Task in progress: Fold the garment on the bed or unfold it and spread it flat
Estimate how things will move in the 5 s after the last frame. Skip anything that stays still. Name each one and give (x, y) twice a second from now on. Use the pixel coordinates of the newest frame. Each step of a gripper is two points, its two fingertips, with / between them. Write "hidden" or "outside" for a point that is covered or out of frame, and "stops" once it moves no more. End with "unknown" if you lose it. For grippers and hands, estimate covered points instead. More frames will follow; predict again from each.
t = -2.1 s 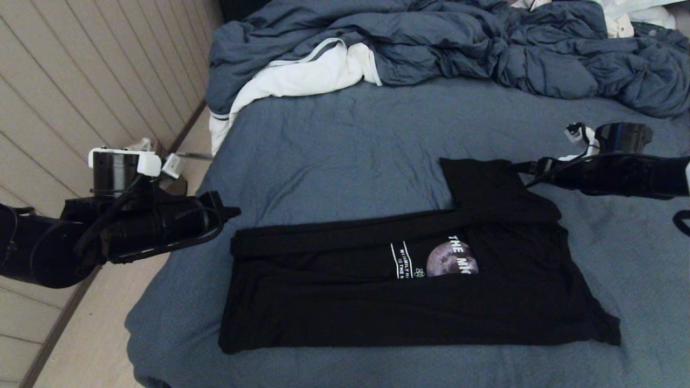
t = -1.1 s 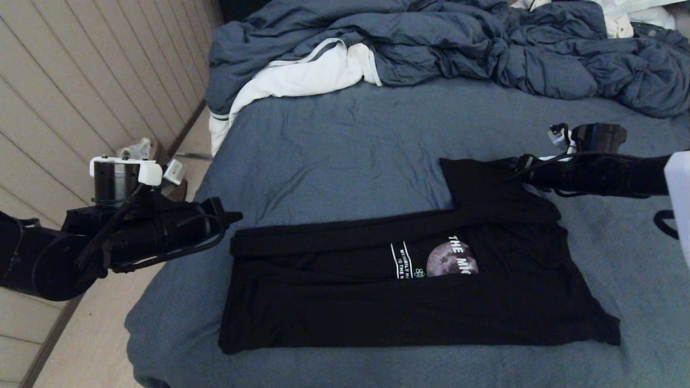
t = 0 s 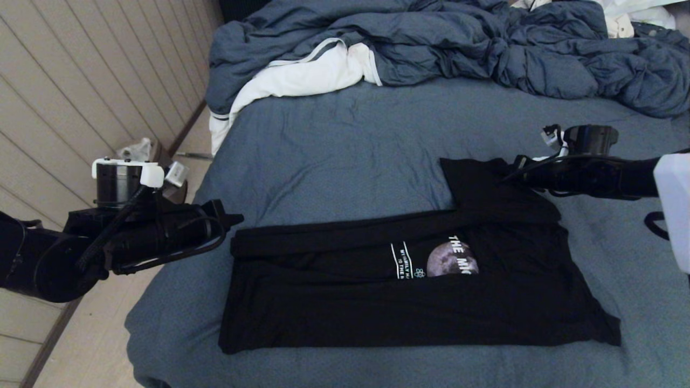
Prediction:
robot's right gripper: (495, 172)/(501, 175) (501, 166)/(502, 167) (514, 155)/(514, 155) (522, 157)/(522, 158) (550, 193)/(550, 193) (561, 233)/(562, 233) (574, 268)/(575, 269) (567, 295)/(568, 295) (559, 304)/(571, 304) (573, 287)/(594, 286) (583, 230)/(605, 236)

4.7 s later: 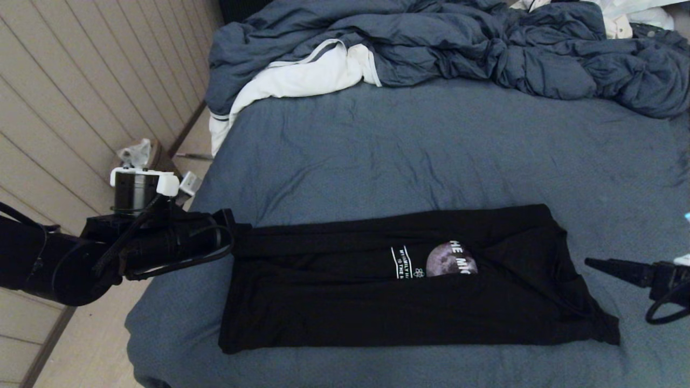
robot's left gripper: (250, 228)/(251, 228) (251, 228)/(251, 228) (252, 230)/(252, 229) (252, 230)/(253, 230) (254, 232)/(255, 232) (254, 233)/(255, 233) (256, 236)/(257, 236) (258, 237)/(259, 237) stops
robot's right gripper: (584, 267)/(606, 268) (565, 226)/(586, 232) (538, 225)/(550, 228) (542, 227)/(543, 227) (542, 226)/(543, 226) (536, 235)/(537, 235) (525, 250)/(525, 250) (511, 276)/(511, 276) (527, 233)/(528, 233) (536, 228)/(537, 229) (532, 251)/(533, 251)

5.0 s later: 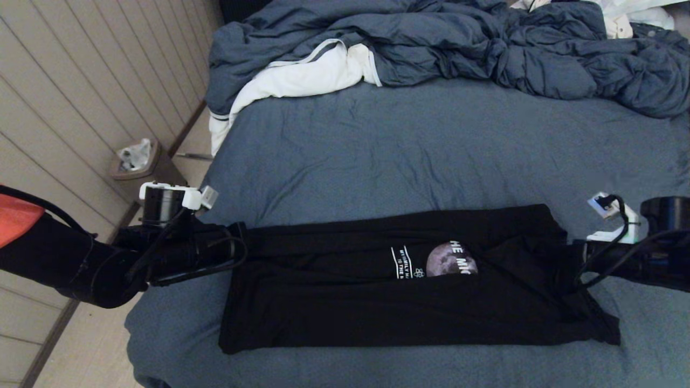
robot's left gripper: (260, 240)/(261, 240) (260, 240)/(261, 240) (261, 240)/(262, 240) (262, 242)/(263, 241) (264, 242)/(264, 242) (264, 243)/(265, 243) (265, 244)/(266, 244) (266, 245)/(267, 245) (264, 240)/(265, 240) (248, 218)/(248, 218) (240, 221)/(241, 221)
robot's right gripper: (532, 251)/(533, 251) (521, 286)/(521, 286) (519, 301)/(520, 300) (535, 279)/(535, 279) (548, 260)/(548, 260) (533, 260)/(534, 260) (509, 289)/(510, 289) (503, 323)/(503, 322) (511, 305)/(511, 304) (520, 286)/(520, 286) (542, 248)/(543, 248)

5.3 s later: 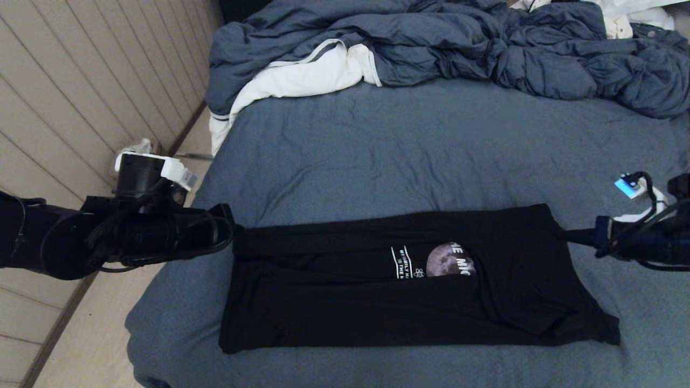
robot's left gripper: (242, 231)/(243, 231) (243, 227)/(244, 227) (244, 226)/(245, 226) (246, 227)/(247, 227) (246, 227)/(247, 226) (253, 232)/(254, 231) (256, 234)/(257, 233) stops
robot's right gripper: (555, 241)/(556, 241) (575, 258)/(576, 258) (573, 261)/(574, 261) (568, 259)/(578, 265) (562, 255)/(582, 266) (550, 259)/(570, 273) (534, 266)/(553, 279) (529, 263)/(548, 277) (531, 263)/(548, 274) (540, 269)/(541, 270) (545, 268)/(546, 268)

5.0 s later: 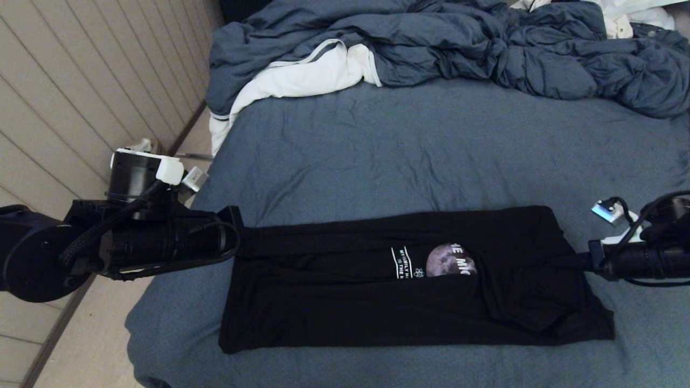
black T-shirt with moon print: (416, 280) (429, 280) (467, 276) (493, 274) (508, 273) (488, 270) (456, 267) (442, 268) (428, 270) (417, 271) (415, 273)
robot's left gripper: (259, 235)/(260, 234) (259, 236)/(260, 236) (259, 236)/(260, 235) (259, 236)/(260, 236) (262, 238)/(263, 237) (265, 241)/(266, 241) (267, 242)/(268, 242) (267, 242)/(268, 242) (268, 244)/(269, 243) stops
robot's right gripper: (545, 268)/(546, 268) (565, 256)/(567, 257) (607, 253)/(609, 253) (635, 248)/(637, 249) (650, 237)/(651, 238) (571, 202)/(572, 203) (481, 195)/(482, 195) (427, 201)/(428, 200) (389, 213)/(390, 212) (366, 225)/(367, 224) (342, 239)/(354, 231)

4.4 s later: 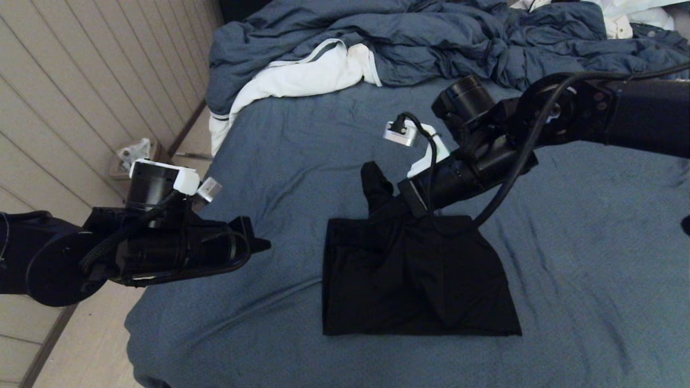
robot's right gripper: (370, 224)/(372, 223) (346, 237)/(354, 231) (332, 247)/(352, 231) (334, 247)/(360, 227) (372, 219)/(390, 209) (405, 232)/(406, 231) (411, 237)/(412, 236) (390, 250)/(391, 249) (354, 280)/(355, 279) (351, 304)/(352, 303) (384, 256)/(385, 256)

